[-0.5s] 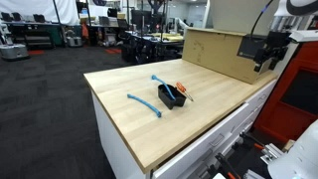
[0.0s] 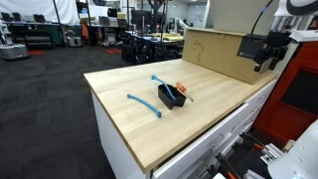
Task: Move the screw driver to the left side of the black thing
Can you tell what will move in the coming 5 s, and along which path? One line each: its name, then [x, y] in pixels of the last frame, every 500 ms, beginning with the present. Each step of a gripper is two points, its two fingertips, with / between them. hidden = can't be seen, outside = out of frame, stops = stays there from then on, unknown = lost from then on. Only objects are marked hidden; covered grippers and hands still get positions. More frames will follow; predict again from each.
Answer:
gripper: [270, 69]/[257, 71] [270, 69]/[257, 71] [269, 69]/[256, 71] [251, 68]/[238, 69] [230, 69]/[216, 70] [218, 70]/[205, 72] [216, 70]/[203, 72] [202, 76]/[190, 79] [195, 79]/[184, 82] [190, 83]/[180, 86] [189, 87]/[178, 89]

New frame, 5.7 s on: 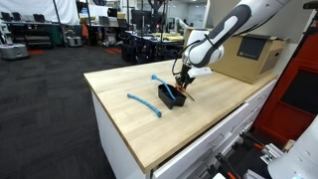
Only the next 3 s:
orange-handled screwdriver: [184, 91] [182, 88] [179, 83] [171, 81] [161, 91] [160, 101] [158, 104]
gripper: [184, 89]/[180, 90] [182, 88]/[179, 89] [181, 80]/[177, 81] [170, 76]/[166, 77] [159, 89]/[155, 91] [157, 99]/[154, 102] [156, 97]/[149, 102]

